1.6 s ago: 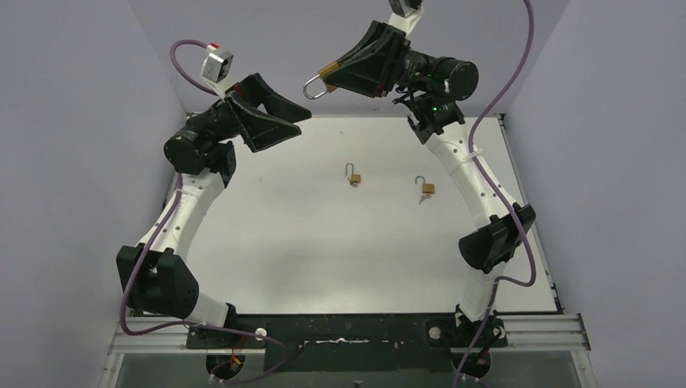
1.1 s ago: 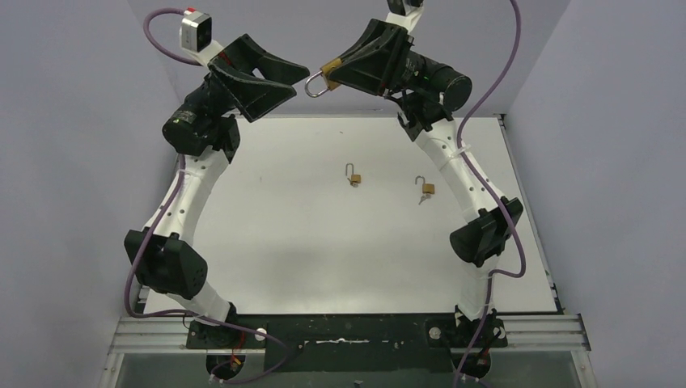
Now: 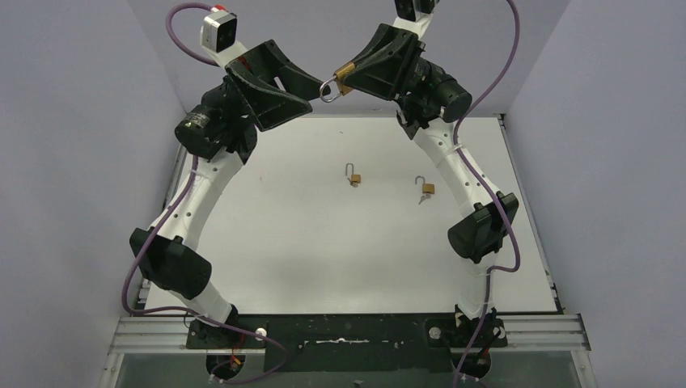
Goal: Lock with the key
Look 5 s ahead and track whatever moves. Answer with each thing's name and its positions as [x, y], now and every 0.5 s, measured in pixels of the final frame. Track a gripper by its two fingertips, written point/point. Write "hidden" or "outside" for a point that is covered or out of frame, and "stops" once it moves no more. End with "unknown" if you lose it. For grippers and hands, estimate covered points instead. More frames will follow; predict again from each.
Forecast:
large brass padlock: [339, 83] [339, 83] [340, 84] [340, 84] [340, 83] [340, 82] [334, 78] [331, 78] [327, 78] [323, 80] [317, 83]
robot's left gripper: [327, 89]/[313, 103] [332, 91]/[322, 100] [334, 92]/[325, 100] [337, 93]/[331, 97] [335, 95]/[335, 95] [333, 94]/[333, 94] [328, 90]/[328, 91] [325, 89]/[325, 89] [323, 91]/[322, 91] [319, 88]/[319, 89] [315, 92]/[314, 93]
robot's right gripper: [340, 77]/[336, 76] [341, 77]/[338, 76] [341, 78]/[338, 76] [341, 78]/[337, 77] [341, 79]/[338, 77] [340, 79]/[336, 77] [333, 75]/[330, 74] [328, 74]/[325, 73] [323, 77]/[319, 75] [317, 77]/[313, 75] [307, 82]/[303, 81]

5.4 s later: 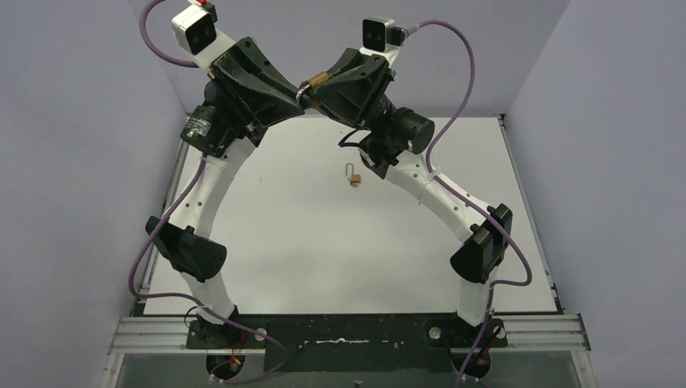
large brass padlock: [314, 90] [312, 83] [315, 77] [318, 71] [326, 79] [337, 96] [337, 109] [333, 120] [332, 127] stops
single silver key: hidden hidden hidden [338, 54] [342, 65] [349, 85] [347, 99] [344, 110] [342, 116] stops
robot's left gripper: [317, 98]/[316, 98] [317, 90]/[317, 91] [323, 84]/[322, 85] [326, 78]/[326, 79] [332, 80]/[332, 80] [341, 107]/[341, 107] [344, 117]/[344, 117] [329, 131]/[329, 131] [330, 135]/[330, 135] stops
robot's right gripper: [301, 94]/[296, 92] [298, 88]/[293, 86] [303, 79]/[299, 78] [302, 77]/[298, 75] [312, 71]/[311, 70] [323, 100]/[325, 98] [343, 113]/[355, 101] [373, 101]/[377, 88] [340, 123]/[345, 116] stops

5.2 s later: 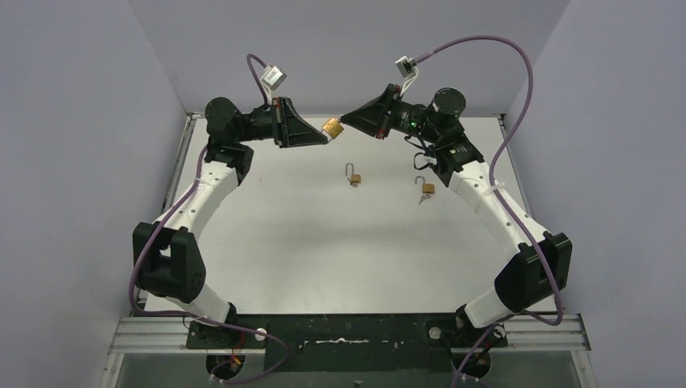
large brass padlock: [330, 132] [325, 155] [327, 211] [328, 230] stops
single silver key: [341, 120] [379, 115] [355, 196] [345, 224] [344, 233] stops
small keys on a ring: [353, 184] [353, 184] [353, 184] [353, 184] [353, 184] [353, 184] [353, 184] [353, 184] [353, 184] [347, 181] [339, 177]
robot's left gripper: [328, 139]/[328, 139] [323, 162]/[323, 162] [326, 217]/[326, 217] [328, 236]/[328, 236] [313, 241]/[329, 237] [287, 216]/[308, 210] [284, 220]/[303, 213] [276, 222]/[296, 215] [273, 224]/[292, 216] [271, 223]/[291, 216] [289, 194]/[300, 189]
robot's right gripper: [343, 117]/[343, 117] [383, 110]/[383, 110] [357, 194]/[357, 194] [345, 224]/[345, 224] [338, 206]/[354, 205] [349, 167]/[366, 164] [350, 173]/[364, 170] [352, 174]/[364, 171] [351, 178]/[360, 176] [352, 179]/[358, 177] [339, 167]/[344, 165]

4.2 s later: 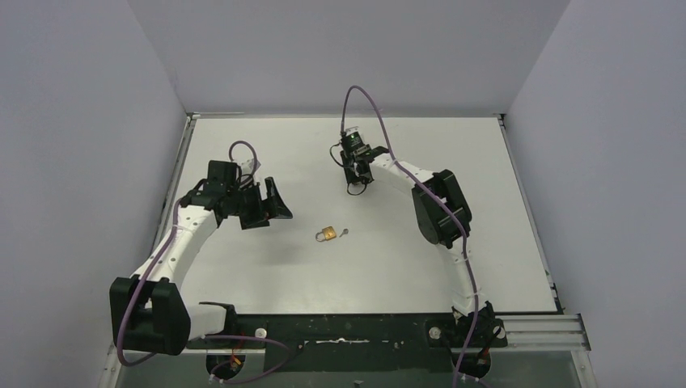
long-shackle brass padlock: hidden hidden hidden [317, 155] [314, 162] [313, 166] [313, 168] [314, 167] [310, 145] [300, 117] [298, 113]
small keys on a ring: [353, 184] [344, 180] [336, 175] [329, 173] [331, 183] [331, 188] [330, 189] [331, 187] [330, 161] [323, 127] [320, 122]
robot's left gripper: [271, 224]/[291, 217] [278, 215]/[295, 208] [296, 185]/[306, 182] [302, 163]/[302, 172] [299, 153]/[298, 164] [298, 139]/[294, 153] [304, 152]/[300, 162] [303, 157]/[303, 157] [297, 134]/[297, 134] [281, 110]/[281, 110] [281, 108]/[281, 108]
robot's right gripper: [353, 177]/[359, 176] [351, 185]/[357, 183] [326, 163]/[330, 160] [322, 160]/[322, 160] [325, 166]/[321, 167] [321, 175]/[317, 176] [321, 175]/[317, 176] [321, 175]/[317, 176] [347, 119]/[346, 117] [328, 134]/[335, 106] [310, 135]/[313, 110]

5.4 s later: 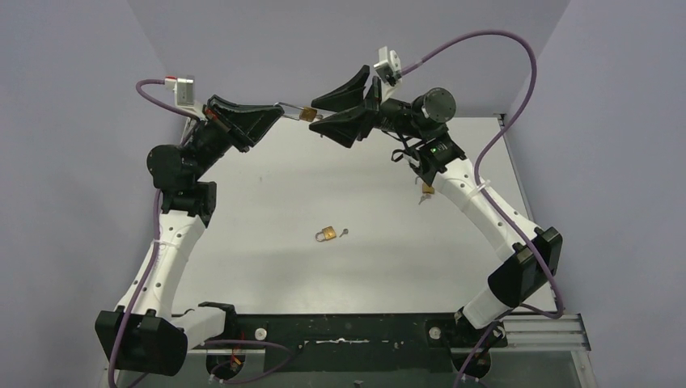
robot's left gripper: [282, 107]/[282, 107] [282, 108]/[282, 108] [282, 108]/[282, 108] [281, 107]/[281, 107] [281, 109]/[281, 109] [283, 108]/[283, 108] [289, 108]/[289, 108] [291, 104]/[291, 104] [294, 100]/[294, 100] [296, 100]/[296, 100] [290, 96]/[290, 96]
robot's right gripper: [309, 123]/[311, 105] [304, 124]/[306, 108] [304, 115]/[304, 106] [302, 115]/[301, 111] [304, 112]/[304, 111] [307, 111]/[306, 110] [309, 111]/[307, 110] [309, 110]/[307, 109] [308, 108]/[307, 107] [304, 105]/[302, 104] [298, 109]/[296, 109]

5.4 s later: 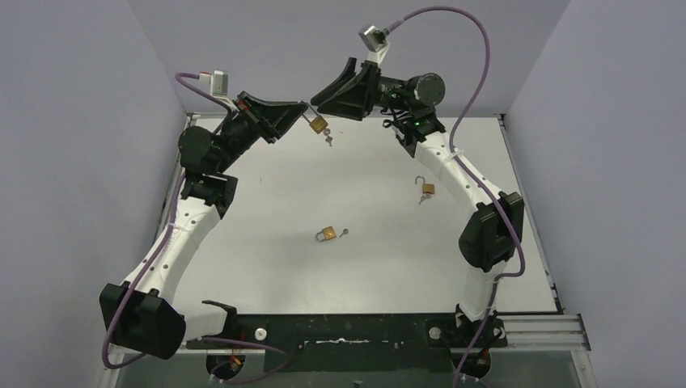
long-shackle brass padlock: [314, 118] [320, 105] [320, 98] [319, 98] [319, 100] [315, 118] [324, 190] [332, 212] [330, 209] [328, 204] [326, 200]
small keys on a ring: [328, 136] [334, 125] [333, 121] [333, 120] [335, 123] [354, 160] hidden hidden hidden hidden [339, 199]
robot's left gripper: [306, 104]/[306, 104] [313, 89]/[313, 89] [310, 80]/[310, 80] [309, 79]/[309, 79] [310, 79]/[310, 79] [306, 93]/[306, 93] [321, 179]/[321, 179] [333, 202]/[333, 202] [326, 193]/[326, 193] [314, 192]/[327, 188] [296, 170]/[318, 167]
robot's right gripper: [317, 106]/[311, 100] [354, 112]/[349, 95] [341, 126]/[337, 112] [322, 139]/[320, 129] [325, 131]/[325, 131] [349, 169]/[349, 169] [342, 186]/[342, 186] [338, 200]/[338, 200] [339, 205]/[339, 205] [335, 194]/[353, 197] [424, 165]/[451, 171]

